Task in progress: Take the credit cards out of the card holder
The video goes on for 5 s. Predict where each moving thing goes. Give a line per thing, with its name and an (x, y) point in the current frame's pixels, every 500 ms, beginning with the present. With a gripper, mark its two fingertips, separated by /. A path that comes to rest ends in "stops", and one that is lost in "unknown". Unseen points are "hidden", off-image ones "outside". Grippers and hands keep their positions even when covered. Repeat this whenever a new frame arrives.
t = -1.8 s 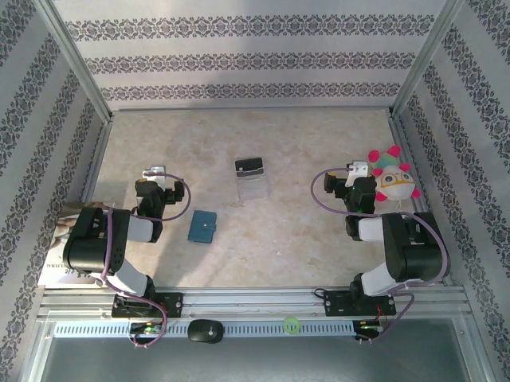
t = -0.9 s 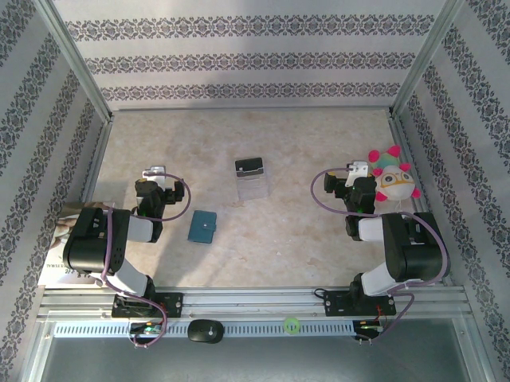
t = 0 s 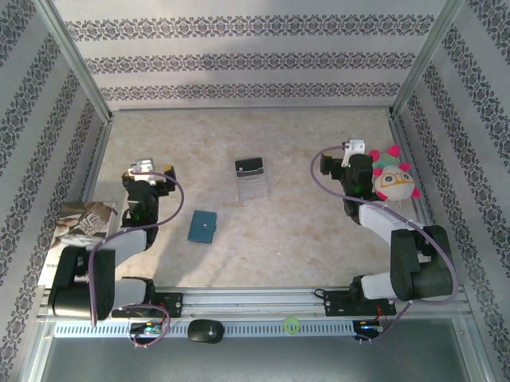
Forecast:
teal card holder: (202, 227) (202, 227) (202, 227) (202, 227) (202, 227) (204, 226) (206, 224) (210, 223) (215, 220) (221, 218) (230, 220)
robot's left gripper: (137, 170)/(166, 167) (116, 181)/(128, 160) (149, 163)/(161, 152) (190, 209)/(206, 200) (188, 226)/(204, 219) (193, 236)/(206, 230) (194, 229)/(207, 224) (193, 224)/(201, 221) (207, 220)/(212, 218) (211, 219)/(215, 217) (205, 211)/(219, 206)
robot's right gripper: (329, 155)/(358, 156) (347, 152)/(365, 170) (298, 176)/(317, 185) (263, 204)/(281, 204) (253, 207)/(269, 207) (256, 195)/(273, 196) (240, 213)/(254, 211) (222, 217)/(234, 215) (224, 221)/(233, 221) (229, 222)/(234, 223) (239, 223)/(239, 223)

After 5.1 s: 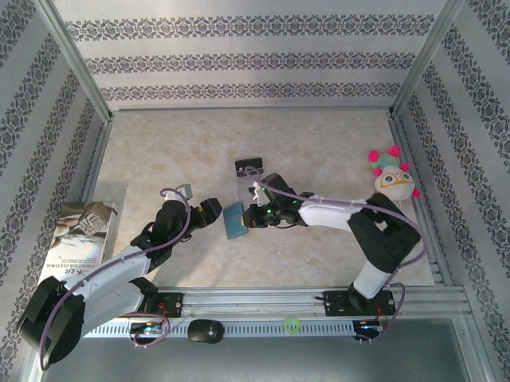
teal card holder: (235, 220) (249, 185) (241, 185) (238, 187) (237, 190) (242, 194) (243, 195) (244, 198) (246, 208) (249, 218) (246, 224)
robot's left gripper: (205, 208)/(219, 203) (217, 197)/(229, 196) (229, 192)/(233, 194) (232, 193)/(233, 193) (232, 198)/(234, 198) (237, 201)/(238, 201) (238, 202)/(239, 202) (239, 202)/(240, 202) (238, 205)/(239, 205) (239, 224)/(248, 223) (223, 218)/(236, 214)
robot's right gripper: (243, 222)/(243, 222) (257, 192)/(258, 192) (252, 193)/(252, 193) (249, 193)/(250, 193) (252, 188)/(263, 188) (240, 195)/(252, 195) (245, 194)/(254, 194) (250, 193)/(250, 193) (262, 196)/(263, 196) (266, 215)/(266, 215) (258, 212)/(258, 212)

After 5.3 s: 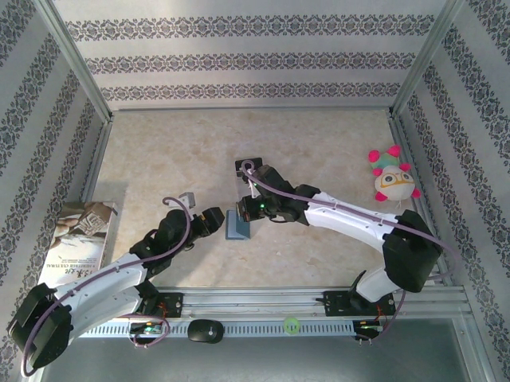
teal card holder: (238, 224) (241, 224) (251, 224) stops
robot's left gripper: (208, 216)/(222, 211) (211, 223)/(226, 219) (212, 226)/(227, 222) (214, 225)/(229, 222) (215, 224)/(229, 221) (215, 224)/(228, 221) (200, 217)/(216, 213) (190, 219)/(206, 214) (190, 220)/(207, 215) (196, 225)/(211, 220) (197, 224)/(213, 220)
robot's right gripper: (241, 209)/(241, 209) (277, 220)/(278, 219) (286, 224)/(291, 224) (268, 207)/(280, 205) (267, 224)/(274, 223) (272, 220)/(280, 219) (249, 213)/(263, 206) (239, 228)/(254, 218) (238, 231)/(253, 220) stops

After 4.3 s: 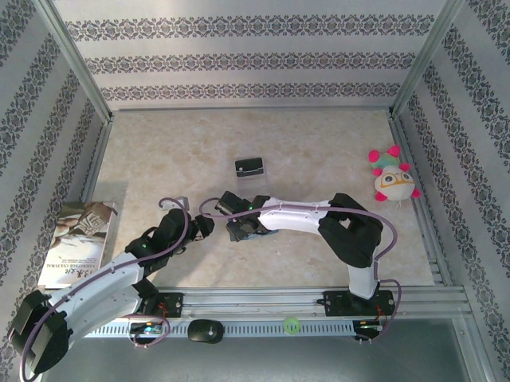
robot's left gripper: (193, 223)/(209, 219) (197, 224)/(212, 220) (200, 225)/(215, 221) (212, 230)/(224, 227) (219, 226)/(231, 223) (219, 226)/(230, 223) (219, 226)/(230, 224) (219, 226)/(233, 224) stops
robot's right gripper: (238, 231)/(249, 222) (236, 231)/(251, 221) (241, 226)/(247, 222) (246, 223)/(246, 222) (244, 223)/(245, 222) (245, 222)/(245, 222) (248, 225)/(257, 222) (255, 224)/(262, 222) (256, 223)/(256, 222) (257, 222)/(269, 219) (248, 220)/(260, 215)

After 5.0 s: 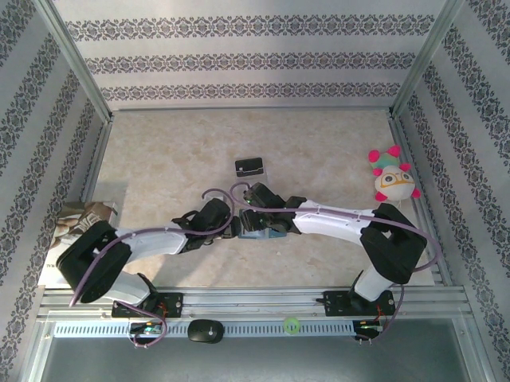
robot's left gripper: (221, 225)/(237, 224) (214, 228)/(229, 226) (213, 228)/(228, 226) (221, 228)/(234, 226) (223, 228)/(237, 226) (227, 227)/(235, 227) (239, 228)/(242, 228) stops
robot's right gripper: (248, 219)/(260, 215) (245, 225)/(257, 219) (243, 225)/(251, 220) (248, 222)/(248, 222) (247, 226)/(247, 226) (247, 226)/(247, 226) (247, 226)/(248, 226) (246, 225)/(247, 225) (247, 224)/(251, 223) (271, 224)/(281, 221) (252, 212)/(258, 211)

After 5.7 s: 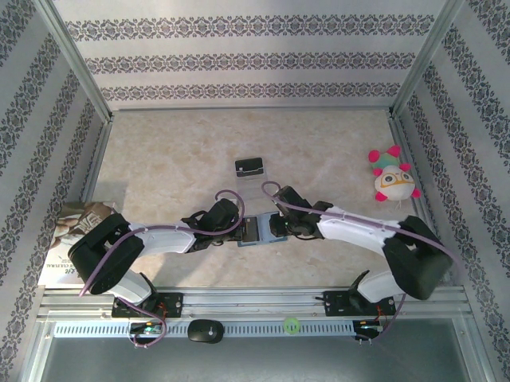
robot's left gripper: (245, 229)/(245, 229) (245, 229)/(245, 229) (247, 227)/(247, 227) (247, 227)/(247, 227) (247, 227)/(247, 227) (247, 227)/(247, 227) (241, 228)/(244, 228) (234, 225)/(243, 226) stops
robot's right gripper: (274, 227)/(279, 226) (269, 223)/(271, 223) (260, 215)/(265, 215) (259, 224)/(263, 224) (259, 227)/(263, 227) (260, 226)/(263, 227) (262, 225)/(267, 225) (260, 221)/(267, 220) (261, 220)/(268, 220) (261, 225)/(267, 225) (260, 226)/(267, 226)

